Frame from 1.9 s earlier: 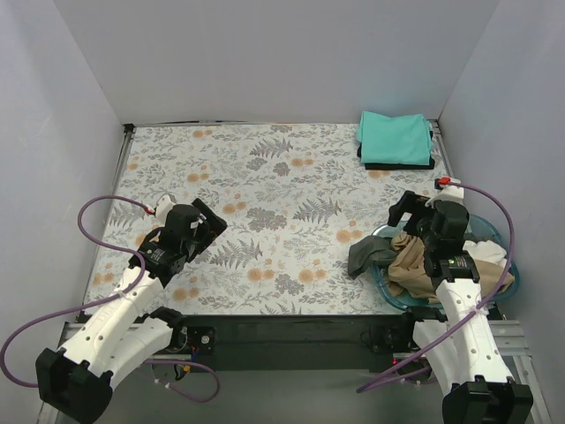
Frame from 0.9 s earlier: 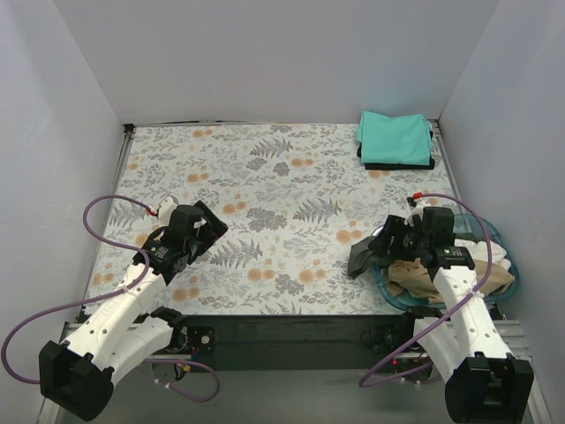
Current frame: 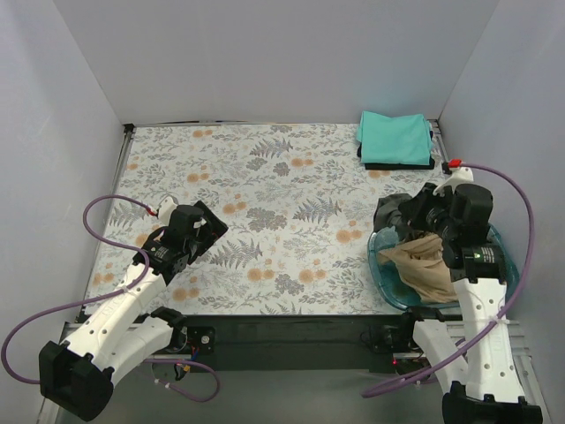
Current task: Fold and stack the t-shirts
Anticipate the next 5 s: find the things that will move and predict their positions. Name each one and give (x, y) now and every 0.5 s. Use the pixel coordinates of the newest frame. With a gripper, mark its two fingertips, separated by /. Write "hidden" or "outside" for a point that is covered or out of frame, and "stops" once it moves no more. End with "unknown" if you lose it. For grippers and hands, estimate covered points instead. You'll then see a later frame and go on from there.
dark grey t-shirt: (408, 221) (421, 196) (427, 169) (365, 125) (266, 135) (269, 202) (269, 206) (269, 206) (268, 207) (266, 210) (264, 212)
tan t-shirt: (426, 267) (414, 266) (410, 265) stops
robot's left gripper: (202, 246)/(225, 224) (201, 246)/(224, 224) (200, 246)/(223, 224) (197, 234)/(220, 211) (184, 234)/(207, 208) (188, 245)/(210, 219) (203, 244)/(224, 220) (210, 230)/(220, 218) (214, 232)/(215, 231) (210, 239)/(211, 238) (205, 242)/(205, 241)
robot's right gripper: (401, 204)/(403, 205) (439, 156)/(442, 157) (454, 105)/(458, 105) (387, 52)/(390, 51) (283, 64)/(284, 63) (330, 184)/(346, 188) (329, 186)/(352, 182) (337, 209)/(362, 205) (319, 232)/(345, 226) (311, 222)/(333, 221) (331, 217)/(332, 217)

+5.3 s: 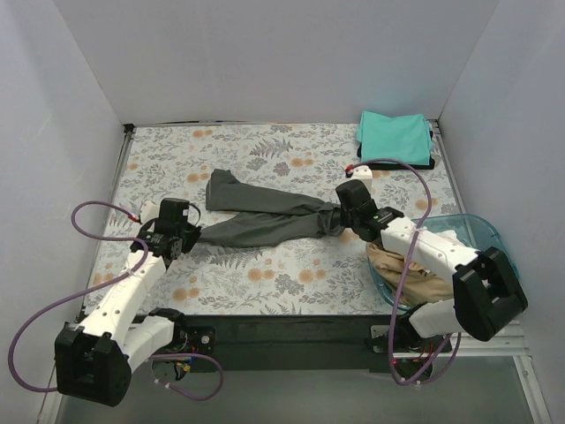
dark grey t-shirt: (263, 214) (256, 189) (256, 169) (256, 150) (253, 131) (275, 186) (276, 188) (274, 189) (270, 216) (268, 232) (267, 233)
robot's left gripper: (195, 235)/(196, 233) (154, 168)/(154, 166) (87, 123)/(88, 121) (150, 67)/(151, 65) (119, 128)/(120, 127) (163, 215)/(176, 195) (187, 191)/(203, 170) (231, 190)/(250, 175) (248, 252)/(270, 238) (278, 264)/(304, 257) (217, 246)/(239, 225)
robot's right gripper: (349, 213)/(349, 213) (379, 147)/(379, 147) (435, 100)/(435, 100) (363, 67)/(363, 67) (373, 86)/(373, 86) (341, 157)/(365, 157) (317, 183)/(342, 178) (319, 215)/(345, 213) (302, 198)/(325, 194) (274, 193)/(295, 181) (301, 229)/(326, 220)

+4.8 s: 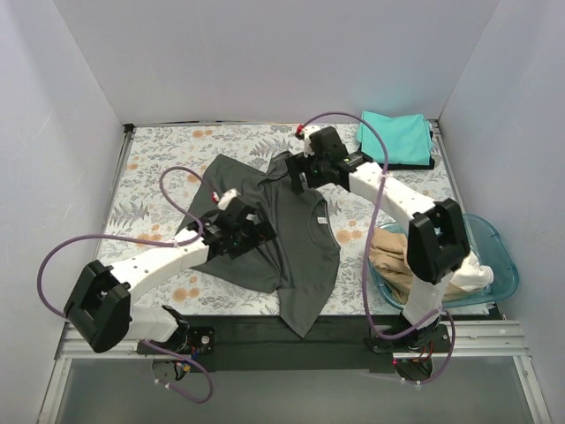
dark grey t-shirt: (268, 233) (266, 233) (264, 218) (261, 188) (261, 187) stops
robot's left gripper: (249, 249)/(275, 234) (209, 248)/(229, 225) (202, 244)/(219, 219) (208, 219)/(225, 196) (184, 220)/(198, 192) (169, 257)/(178, 233) (175, 238)/(178, 230) (179, 241)/(179, 239) (175, 242)/(176, 241) (175, 243)/(175, 242) (170, 235)/(171, 233)
robot's right gripper: (293, 188)/(317, 178) (305, 266)/(329, 257) (309, 226)/(335, 223) (317, 178)/(340, 176) (341, 165)/(371, 164) (337, 199)/(364, 198) (336, 208)/(362, 206) (326, 225)/(349, 222) (324, 241)/(339, 238) (324, 240)/(333, 238) (333, 227)/(333, 227)

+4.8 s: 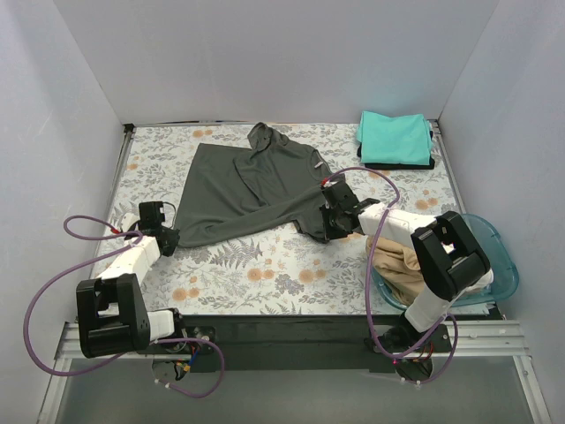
dark grey t-shirt: (260, 188) (253, 184) (246, 177) (245, 175) (256, 151) (264, 141) (267, 170) (269, 190) (270, 202) (269, 198) (268, 194)
robot's left gripper: (174, 244)/(175, 243) (161, 208)/(162, 207) (126, 142)/(126, 140) (82, 89)/(83, 87) (128, 69)/(129, 67) (129, 61)/(130, 60) (180, 205)/(181, 204) (181, 241)/(182, 239) (171, 255)/(172, 253) (172, 252)/(173, 250) (173, 238)/(173, 236)
robot's right gripper: (328, 237)/(328, 237) (340, 199)/(340, 199) (368, 140)/(368, 140) (412, 95)/(412, 95) (372, 56)/(372, 56) (377, 42)/(377, 42) (342, 202)/(342, 202) (343, 250)/(343, 250) (346, 269)/(346, 269) (345, 252)/(345, 252) (343, 222)/(343, 222)

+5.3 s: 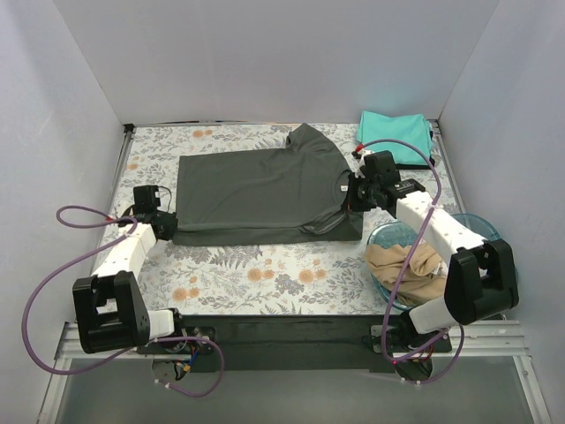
dark grey t-shirt: (268, 193) (268, 190) (267, 187) (267, 187) (267, 190) (267, 203) (264, 220) stops
robot's left gripper: (174, 228)/(174, 226) (174, 225)/(175, 223) (173, 219)/(174, 216) (169, 219)/(180, 193) (188, 223)/(201, 199) (183, 235)/(196, 210) (174, 261)/(186, 233) (174, 251)/(186, 222) stops
robot's right gripper: (343, 206)/(343, 206) (340, 191)/(340, 191) (338, 184)/(338, 184) (326, 191)/(349, 189) (317, 213)/(340, 210) (325, 230)/(348, 228) (322, 251)/(345, 245) (300, 257)/(321, 247) (281, 229)/(303, 220) (281, 215)/(303, 203) (283, 244)/(302, 234)

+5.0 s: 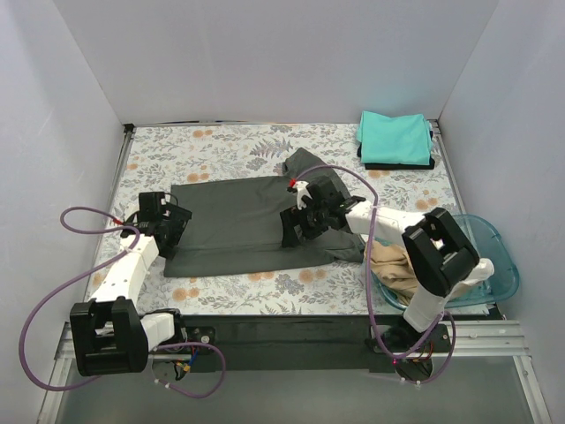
robot's left gripper: (177, 247)/(188, 219) (172, 223)/(184, 195) (166, 192)/(182, 168) (168, 192)/(182, 177) (171, 194)/(177, 189) stops
robot's right gripper: (283, 244)/(302, 234) (277, 227)/(299, 216) (303, 173)/(329, 167) (317, 173)/(343, 168) (322, 179)/(349, 174) (313, 154)/(339, 148) (294, 140)/(316, 134) (290, 153)/(311, 145) (299, 153)/(305, 151) (301, 151)/(301, 151) (300, 142)/(300, 142)

